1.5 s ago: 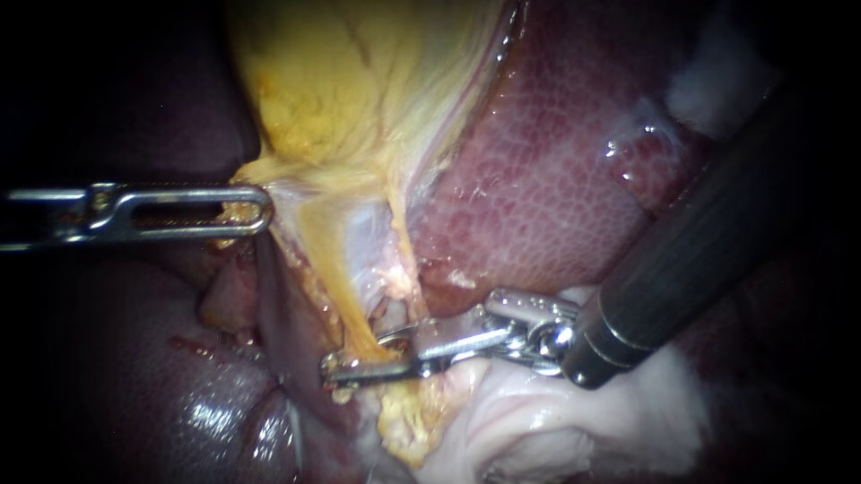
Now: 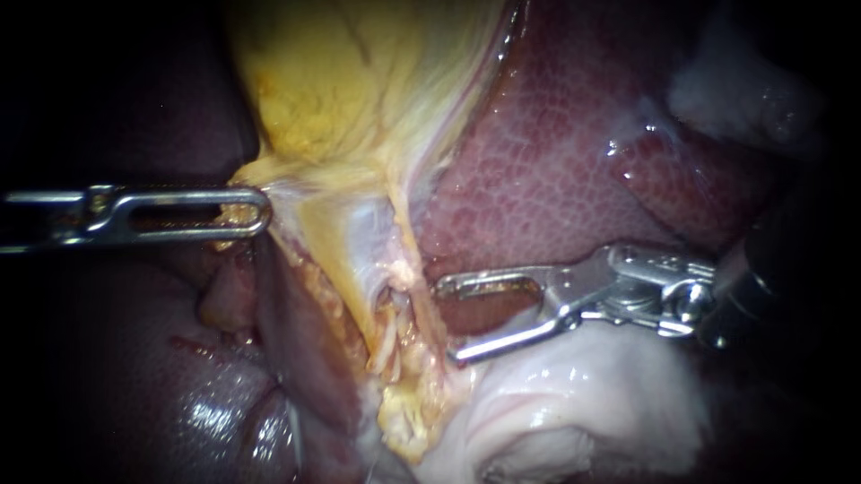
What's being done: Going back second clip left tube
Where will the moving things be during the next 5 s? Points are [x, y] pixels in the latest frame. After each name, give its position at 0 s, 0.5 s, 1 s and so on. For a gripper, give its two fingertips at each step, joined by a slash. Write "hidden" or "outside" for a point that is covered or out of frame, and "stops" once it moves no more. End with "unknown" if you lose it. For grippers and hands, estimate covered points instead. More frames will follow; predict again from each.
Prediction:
white surgical clip: [385, 344] [386, 344] [386, 346] [382, 346] [385, 350] [383, 362] [377, 370] [370, 365] [367, 348] stops
white surgical clip: [397, 354] [398, 354] [398, 355] [393, 358] [394, 362] [388, 376] [381, 385] [374, 382] [371, 366] stops
right gripper: [439, 286]/[452, 358] [474, 268]/[492, 343] [438, 293]/[456, 371] [385, 305]/[396, 379] [377, 300]/[377, 374] [363, 328]/[368, 403] [365, 346]/[369, 423] [376, 342]/[378, 420] [385, 317]/[391, 387] [417, 297]/[436, 367] [500, 239]/[522, 319]

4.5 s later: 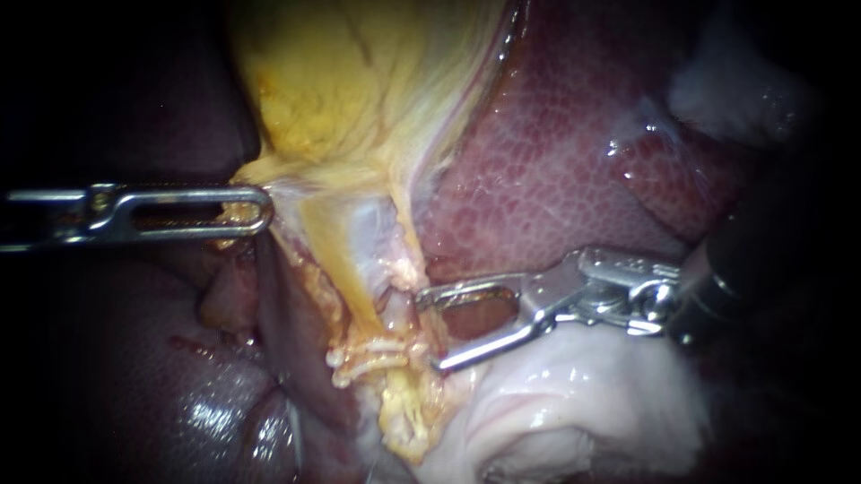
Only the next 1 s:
yellow cystic duct: [357, 293] [361, 293] [386, 295]
white surgical clip: [367, 348] [371, 350] [392, 354]
white surgical clip: [371, 366] [375, 367] [393, 373]
left gripper: [272, 208]/[268, 214] [278, 211]/[274, 216] [324, 233]/[319, 239]
right gripper: [417, 297]/[436, 367] [500, 239]/[522, 319] [513, 236]/[535, 318]

